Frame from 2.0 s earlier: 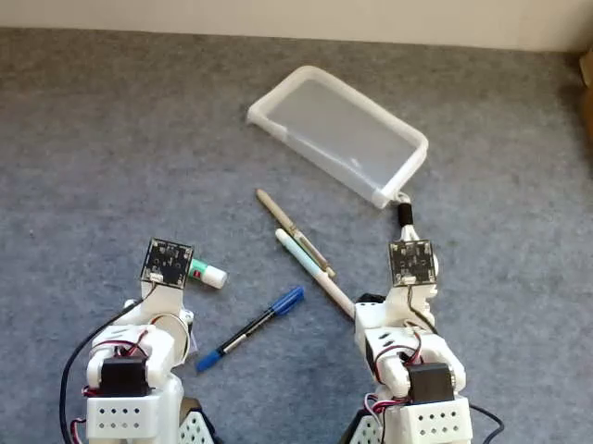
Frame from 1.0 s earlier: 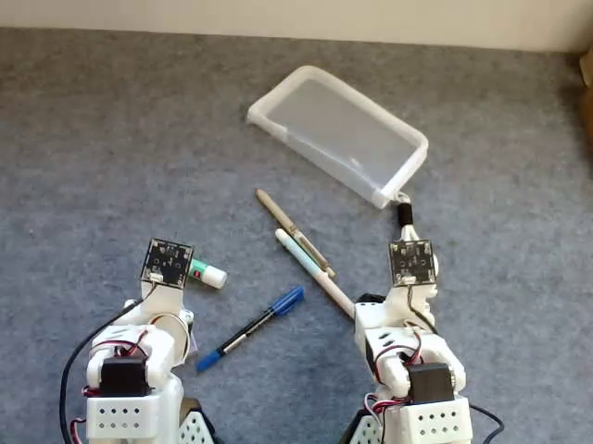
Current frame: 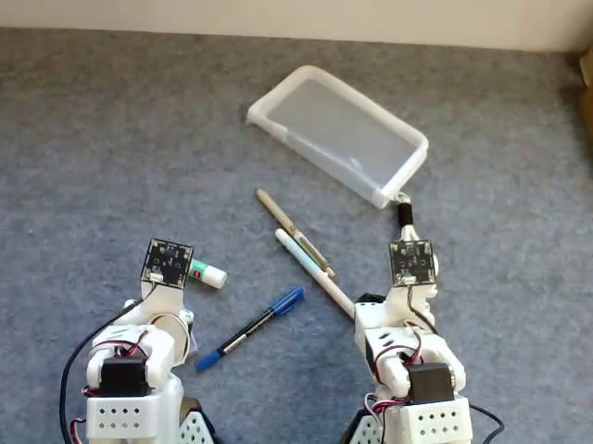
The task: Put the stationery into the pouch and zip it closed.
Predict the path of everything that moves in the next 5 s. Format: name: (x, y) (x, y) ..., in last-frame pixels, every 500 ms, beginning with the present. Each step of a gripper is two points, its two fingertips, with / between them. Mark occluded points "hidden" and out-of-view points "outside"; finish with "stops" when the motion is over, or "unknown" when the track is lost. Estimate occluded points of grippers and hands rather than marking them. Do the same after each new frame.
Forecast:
right gripper: (390, 290)/(400, 290) (390, 290)/(400, 290) (390, 302)/(400, 301) (414, 300)/(424, 300) (426, 266)/(437, 267) (428, 244)/(439, 245) (423, 224)/(434, 224) (399, 198)/(417, 198) (392, 194)/(423, 193) (394, 196)/(426, 195) (395, 204)/(428, 203)

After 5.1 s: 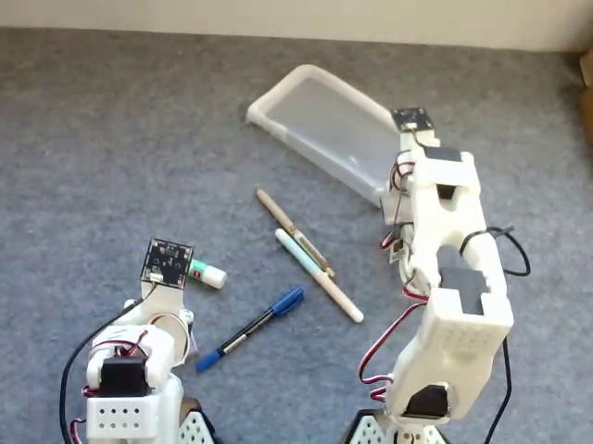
translucent white zip pouch: (337, 135) (337, 135) (337, 135) (337, 135) (336, 134) (332, 133) (326, 137) (319, 147) (313, 158) (308, 167) (306, 172)
left gripper: (167, 288)/(176, 290) (167, 288)/(176, 290) (167, 288)/(176, 290) (167, 288)/(176, 290) (167, 288)/(176, 290) (167, 288)/(176, 290) (167, 288)/(176, 290) (167, 288)/(176, 290) (167, 288)/(176, 290) (167, 282)/(176, 285) (167, 270)/(177, 272)
right gripper: (396, 205)/(428, 204) (395, 209)/(425, 207) (396, 209)/(418, 207) (398, 205)/(412, 204) (398, 201)/(408, 200) (394, 197)/(403, 196) (381, 198)/(390, 197) (358, 208)/(367, 205) (334, 218)/(344, 214) (317, 228)/(327, 223) (308, 237)/(319, 232)

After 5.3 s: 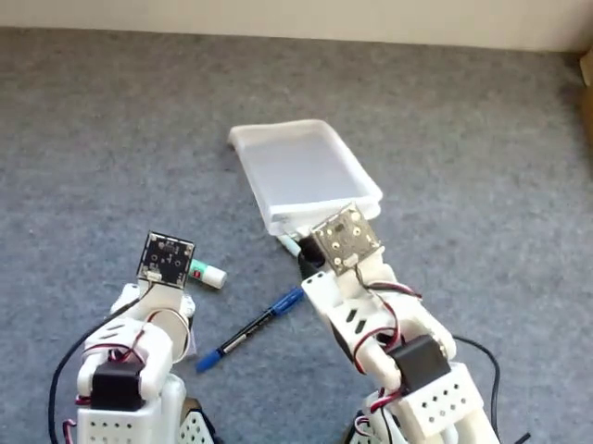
translucent white zip pouch: (304, 176) (305, 183) (305, 183) (304, 185) (302, 186) (301, 188) (301, 189) (297, 188) (291, 187) stops
left gripper: (167, 262)/(178, 265) (179, 243)/(219, 250) (233, 250)/(269, 264) (233, 242)/(269, 254) (233, 235)/(269, 245) (233, 230)/(269, 239) (237, 236)/(273, 245) (233, 233)/(261, 240) (226, 228)/(245, 232) (221, 224)/(234, 227) (218, 223)/(232, 227)
right gripper: (303, 243)/(314, 238) (302, 251)/(314, 244) (302, 251)/(314, 244) (298, 254)/(311, 247) (295, 257)/(308, 249) (292, 260)/(305, 251) (293, 262)/(306, 254) (294, 262)/(307, 254) (294, 262)/(307, 254) (303, 258)/(315, 251) (325, 249)/(337, 242)

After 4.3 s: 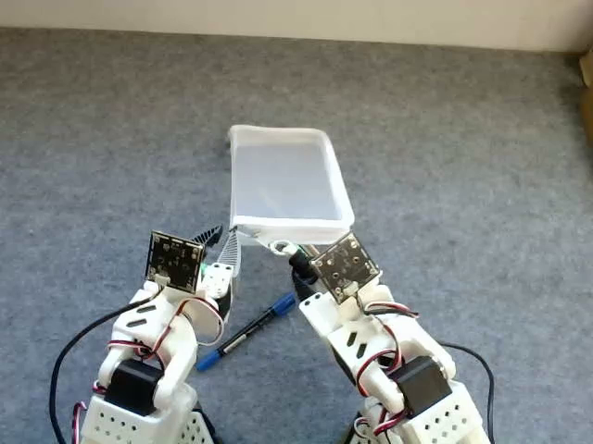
translucent white zip pouch: (288, 186) (288, 184) (283, 182) (265, 182) (256, 181) (259, 182) (275, 195) (270, 189) (272, 194) (267, 199) (256, 200)
beige pen: (296, 233) (296, 233) (296, 233) (296, 233) (297, 233) (298, 233) hidden (308, 228) (308, 228) hidden hidden
left gripper: (222, 225)/(235, 228) (219, 224)/(233, 227) (210, 222)/(224, 225) (191, 219)/(203, 221) (183, 218)/(191, 219) (184, 218)/(189, 219) (194, 231)/(209, 235) (195, 245)/(241, 257) (189, 233)/(236, 240) (189, 228)/(224, 234) (184, 220)/(195, 224)
right gripper: (294, 262)/(307, 254) (316, 253)/(328, 246) (349, 240)/(361, 235) (362, 241)/(374, 237) (339, 264)/(351, 258) (322, 280)/(333, 273) (340, 252)/(349, 246) (318, 242)/(327, 234) (311, 241)/(321, 233) (307, 247)/(316, 239) (315, 252)/(325, 244)

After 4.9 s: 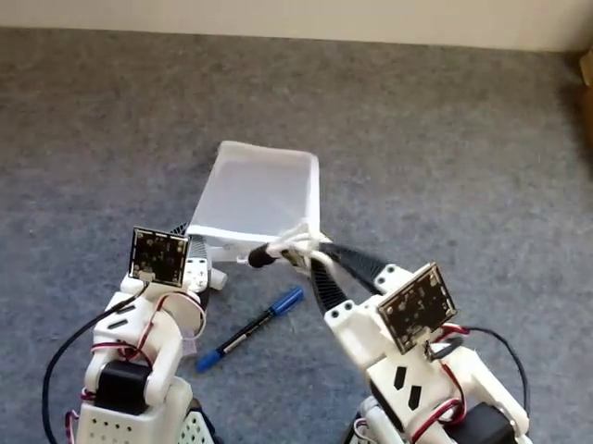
translucent white zip pouch: (258, 202) (249, 193) (240, 184) (233, 177) stops
left gripper: (186, 223)/(197, 228) (174, 208)/(185, 211) (162, 193)/(172, 195) (153, 181)/(162, 182) (153, 182)/(162, 183) (154, 183)/(163, 184) (154, 184)/(164, 185) (157, 186)/(166, 187) (159, 187)/(168, 188) stops
right gripper: (310, 252)/(320, 243) (336, 254)/(346, 247) (361, 256)/(373, 251) (371, 261)/(391, 249) (320, 264)/(371, 223) (274, 230)/(326, 185) (261, 218)/(308, 155) (236, 214)/(270, 162) (239, 202)/(258, 173) (249, 197)/(262, 180) (256, 195)/(266, 185)

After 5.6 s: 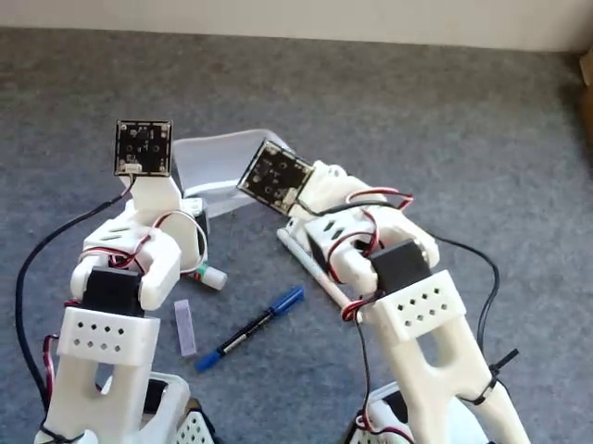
translucent white zip pouch: (237, 171) (230, 177) (229, 177) (229, 177) (230, 179) (232, 178) (238, 173) (242, 171) (244, 171) (251, 178) (246, 186)
left gripper: (175, 189)/(184, 191) (157, 189)/(167, 190) (158, 189)/(167, 190) (158, 189)/(167, 190) (159, 189)/(168, 190) (163, 190)/(173, 191) (171, 189)/(180, 191) (174, 189)/(183, 191) (173, 189)/(183, 191) (168, 196)/(177, 198) (170, 197)/(180, 199)
right gripper: (288, 180)/(296, 173) (333, 181)/(349, 166) (285, 218)/(316, 172) (242, 233)/(277, 179) (241, 219)/(265, 187) (261, 206)/(271, 194) (288, 191)/(297, 182) (316, 177)/(325, 169) (327, 173)/(336, 166) (312, 194)/(324, 184) (303, 206)/(340, 181)

